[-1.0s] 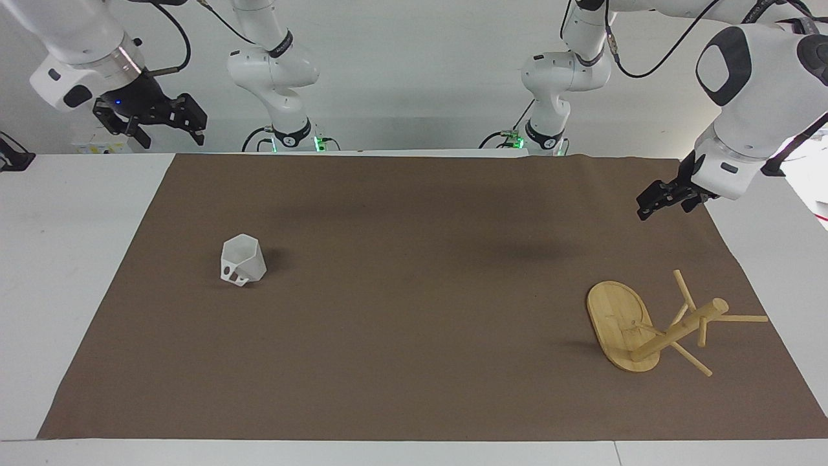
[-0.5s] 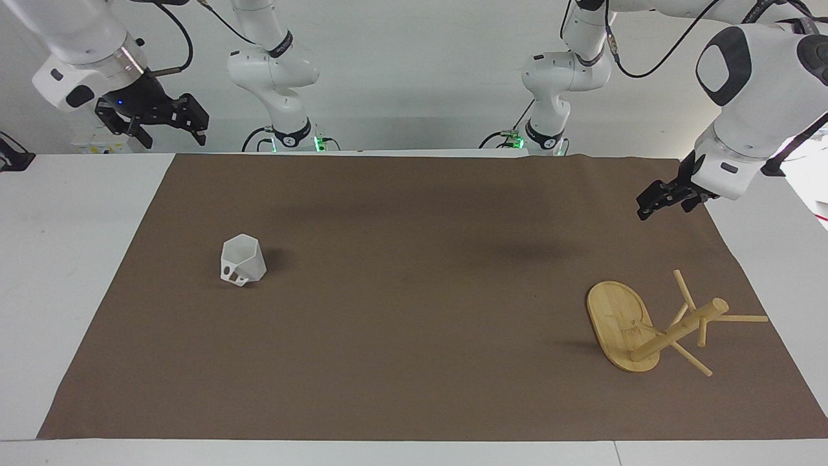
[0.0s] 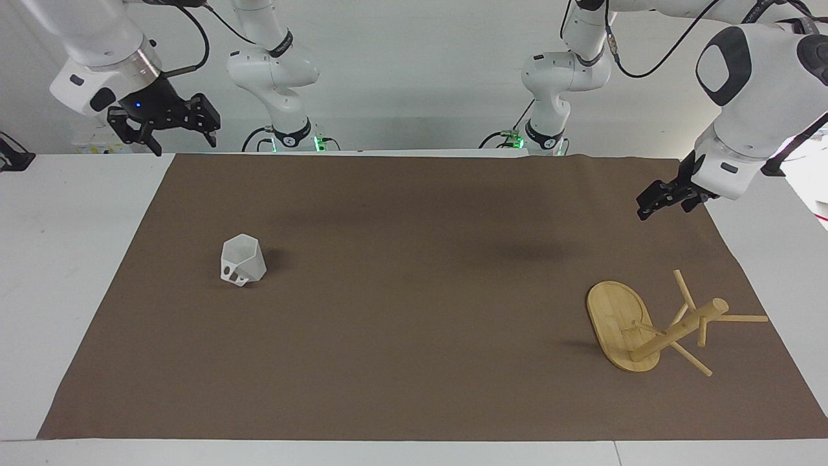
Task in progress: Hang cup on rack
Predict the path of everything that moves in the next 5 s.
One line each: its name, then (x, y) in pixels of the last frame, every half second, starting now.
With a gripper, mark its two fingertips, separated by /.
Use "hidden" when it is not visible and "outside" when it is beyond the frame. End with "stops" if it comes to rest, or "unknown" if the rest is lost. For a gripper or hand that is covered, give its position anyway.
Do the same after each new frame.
white faceted cup: (243, 260) (243, 260) (243, 260) (243, 260) (243, 260) (243, 260) (244, 260) (245, 258) (249, 256) (259, 252) (318, 246)
robot's left gripper: (644, 216)/(685, 207) (644, 216)/(685, 207) (644, 216)/(685, 207) (644, 216)/(685, 207) (647, 212)/(688, 204) (649, 208)/(690, 200) (649, 208)/(690, 200) (638, 208)/(681, 201) (637, 209)/(679, 203) (627, 214)/(670, 208) (532, 221)/(572, 214)
robot's right gripper: (161, 151)/(211, 143) (132, 206)/(171, 174) (142, 235)/(164, 197) (189, 257)/(202, 221) (205, 257)/(218, 225) (219, 263)/(232, 232) (232, 271)/(246, 239) (239, 271)/(253, 240) (250, 271)/(263, 241) (266, 267)/(274, 243) (325, 264)/(328, 235)

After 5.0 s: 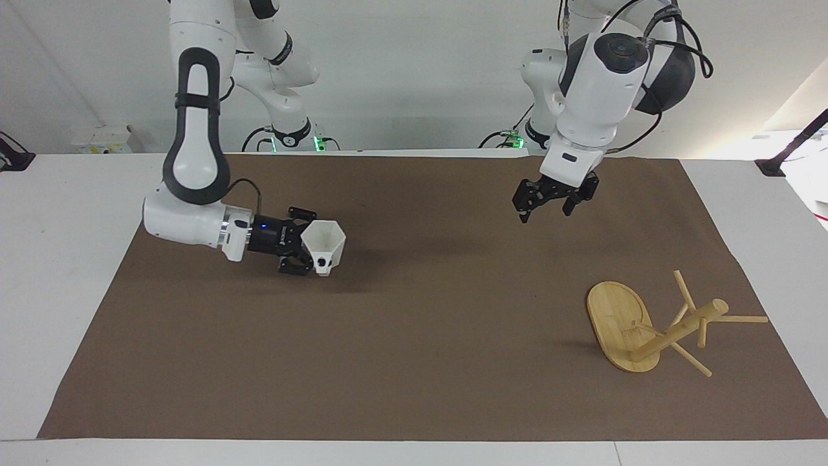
white faceted cup: (323, 246) (373, 233) (380, 233) (380, 233) (379, 235) (395, 245) (444, 270) (516, 296) (601, 316) (617, 317) (628, 325)
robot's left gripper: (525, 221)/(565, 214) (458, 227)/(496, 218) (416, 227)/(454, 218) (381, 217)/(417, 209) (391, 226)/(395, 225) (399, 232)/(401, 232) (461, 259)/(462, 258) (537, 288)/(538, 287) (604, 300)/(605, 299) (616, 301)/(616, 300) (626, 301)/(628, 298)
robot's right gripper: (333, 262)/(336, 233) (379, 250)/(382, 220) (386, 251)/(389, 221) (386, 251)/(389, 221) (385, 252)/(388, 222) (382, 255)/(386, 219) (313, 257)/(317, 222) (234, 244)/(250, 207) (168, 193)/(212, 168) (153, 153)/(202, 147) (154, 154)/(204, 150)

